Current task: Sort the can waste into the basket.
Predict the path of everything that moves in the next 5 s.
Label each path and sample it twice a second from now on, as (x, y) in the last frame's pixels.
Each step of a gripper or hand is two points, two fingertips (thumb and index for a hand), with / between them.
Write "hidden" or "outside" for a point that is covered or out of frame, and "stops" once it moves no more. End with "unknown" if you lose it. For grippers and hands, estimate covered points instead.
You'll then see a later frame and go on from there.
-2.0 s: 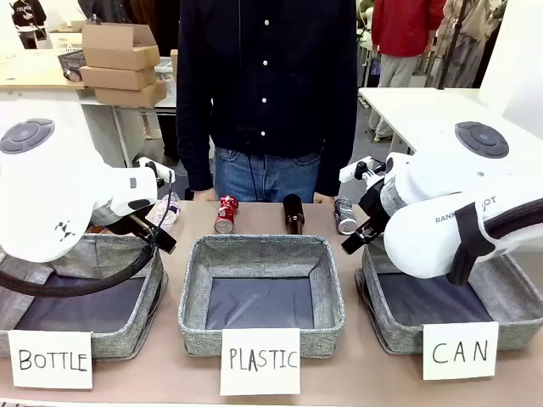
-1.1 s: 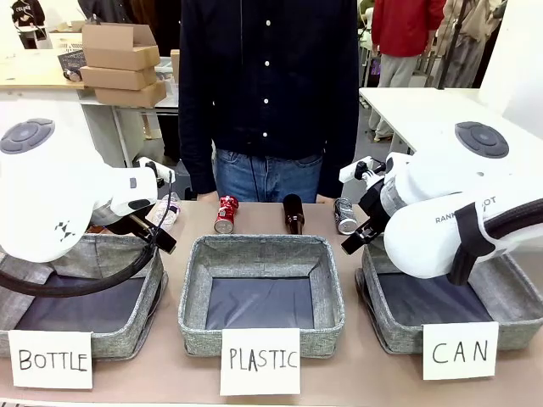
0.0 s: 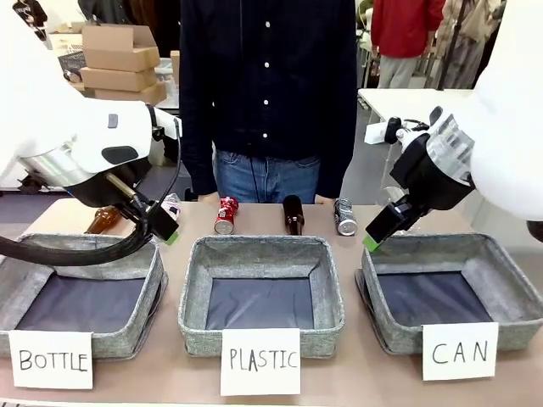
large clear plastic bottle: (401, 213) (401, 213) (401, 213) hidden hidden hidden (265, 133) (258, 298) stops
hand on the left: (218, 209)/(210, 220) (217, 209)/(209, 220) (216, 209)/(208, 220) (214, 209)/(207, 220) (213, 208)/(205, 219) (211, 208)/(203, 219) (206, 206)/(199, 217) (200, 202)/(193, 214) (196, 205)/(187, 216) stops
hand on the right: (316, 210)/(322, 222) (363, 190)/(374, 199) (411, 169)/(426, 176) outside outside outside (268, 124)/(288, 153) (273, 237)/(286, 255) (300, 182)/(300, 192) (301, 204)/(307, 213) (297, 204)/(303, 215)
robot's left gripper: (171, 238)/(134, 213) (155, 181)/(134, 184) (52, 108)/(58, 148) (50, 102)/(57, 142) (62, 108)/(59, 143) (168, 156)/(139, 172) (200, 171)/(175, 189) (214, 182)/(188, 198) (240, 201)/(213, 214) (244, 214)/(224, 221) (238, 217)/(228, 220)
robot's right gripper: (401, 226)/(368, 243) (443, 213)/(410, 195) (514, 156)/(524, 103) (504, 175)/(504, 127) (510, 173)/(510, 125) stops

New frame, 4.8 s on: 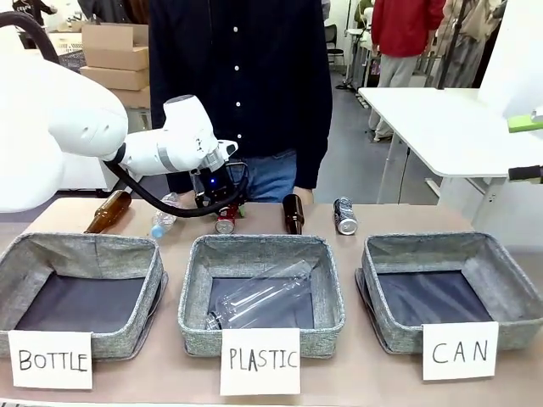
red can: (227, 215) (228, 205) (228, 193) (186, 207) (174, 221) (266, 230) (354, 252) (421, 270) (459, 254) (456, 259) (447, 282)
dark brown glass bottle: (294, 214) (294, 214) (294, 214) (294, 214) (293, 180) (276, 82) (263, 2) (264, 0) (269, 0) stops
hand on the left: (193, 209)/(186, 220) (198, 206)/(190, 218) (206, 207)/(198, 219) (211, 206)/(203, 218) stops
hand on the right: (295, 206)/(301, 216) (297, 200)/(303, 209) (291, 186)/(297, 191) (284, 205)/(303, 212) (279, 182)/(302, 189) (267, 86)/(282, 85) (262, 14)/(263, 1) (264, 7)/(271, 0) (266, 2)/(275, 0) outside outside
robot's left gripper: (237, 218)/(230, 220) (238, 215)/(231, 217) (239, 206)/(235, 207) (225, 203)/(221, 205) (192, 229)/(190, 230) (241, 227)/(238, 226) (372, 268)/(370, 265) (440, 291)/(439, 286) (480, 275)/(477, 271) (483, 289)/(465, 259) (472, 282)/(456, 257)
robot's right gripper: (508, 175)/(509, 127) (509, 175)/(509, 126) (508, 175)/(509, 126) (509, 174)/(509, 126) (509, 174)/(509, 126) (540, 166)/(535, 120) outside outside outside stops

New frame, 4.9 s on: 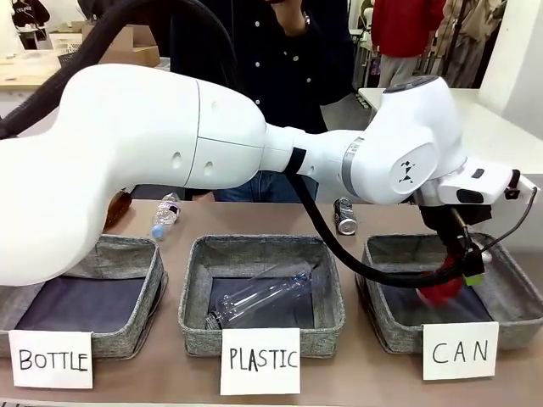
red can: (450, 278) (439, 298) stops
dark brown glass bottle: (271, 0) hidden hidden hidden hidden hidden hidden (173, 168) (87, 299) stops
hand on the left: (214, 208)/(206, 219) (214, 208)/(206, 219) (213, 208)/(205, 219) (214, 206)/(207, 218) (245, 133)/(244, 147) outside outside (170, 167)/(156, 196) (121, 265)/(96, 284) (188, 156)/(185, 169) (187, 166)/(179, 176)
robot's left gripper: (475, 282)/(461, 259) (468, 279)/(448, 248) (406, 265)/(383, 242) (343, 221)/(312, 211) (214, 182)/(195, 196) (88, 163)/(117, 185) (131, 176)/(143, 196) stops
robot's right gripper: outside outside outside (528, 165)/(506, 132) (437, 144)/(427, 96) (405, 165)/(396, 113) (412, 160)/(405, 106) (413, 161)/(405, 107) (412, 178)/(392, 136) (399, 199)/(362, 191) (399, 199)/(362, 191)

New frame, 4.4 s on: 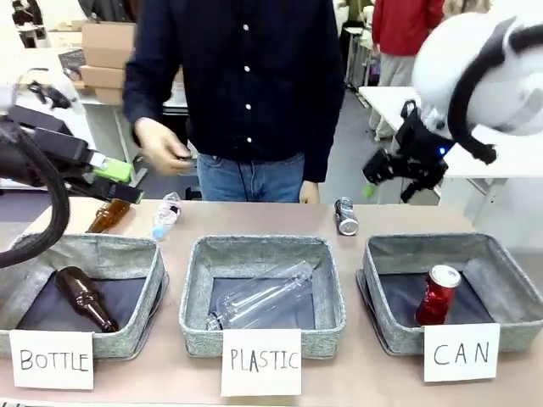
black and silver can: (345, 215) (345, 215) (345, 215) (345, 215) (345, 215) (345, 215) (345, 215) (347, 216) (349, 213) (387, 190) (470, 229)
small water bottle with blue cap: (166, 215) (166, 215) (166, 215) (166, 215) (166, 215) hidden hidden hidden (215, 292) (217, 301) (217, 301)
hand on the left: (188, 154)/(187, 167) (187, 164)/(180, 175) (186, 174)/(173, 182) (184, 184)/(167, 190) (183, 190)/(163, 194) outside outside outside (240, 276)/(208, 291) (234, 201)/(216, 220) (219, 195)/(211, 204)
hand on the right: (301, 203)/(308, 210) (303, 203)/(309, 210) (304, 203)/(311, 210) (305, 203)/(312, 210) (307, 203)/(314, 209) (310, 203)/(317, 209) (313, 203)/(320, 209) (312, 202)/(319, 208) (315, 201)/(322, 203) (312, 201)/(319, 205) (301, 204)/(308, 209)
robot's right gripper: (398, 199)/(362, 189) (399, 199)/(362, 191) (401, 199)/(365, 193) (386, 192)/(352, 187) (363, 209)/(334, 205) (361, 223)/(333, 221) (346, 223)/(339, 222) (347, 220)/(341, 220) (351, 217)/(338, 216) (391, 196)/(376, 195) (474, 238)/(457, 237)

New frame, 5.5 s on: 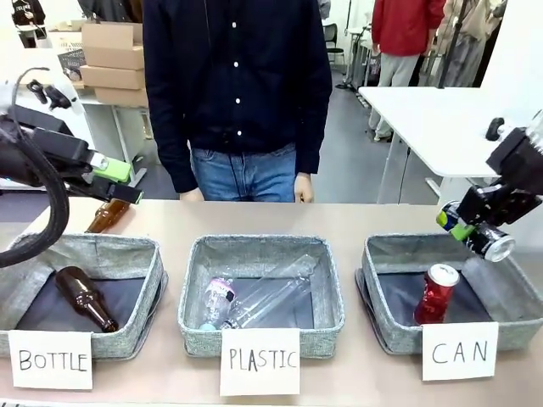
black and silver can: (476, 231) (474, 283) (469, 305) stops
dark brown glass bottle: (85, 298) (85, 298) (85, 298) (85, 298) (85, 298) (85, 298) (85, 298) (85, 298) (80, 298) (63, 303) (55, 304)
amber glass bottle: (109, 213) (109, 213) (109, 213) (126, 210) hidden hidden hidden (149, 215) (122, 282) (112, 299) (111, 299)
hand on the left: (202, 206)/(195, 217) (201, 206)/(194, 217) (169, 191)/(151, 196) (151, 199)/(127, 196) outside outside outside (162, 203)/(132, 228) (138, 267)/(113, 287) (157, 204)/(140, 216) (186, 202)/(178, 213)
hand on the right: (297, 201)/(305, 204) (297, 202)/(304, 207) (303, 203)/(309, 210) (310, 203)/(317, 210) (313, 203)/(319, 209) (312, 203)/(318, 209) (310, 204)/(317, 211) (312, 203)/(319, 209) (311, 201)/(318, 205) (309, 201)/(316, 205) (299, 202)/(305, 208)
robot's right gripper: (479, 234)/(455, 232) (491, 230)/(455, 227) (491, 232)/(453, 229) (463, 211)/(436, 194) (448, 171)/(450, 127) (447, 180)/(439, 142) stops

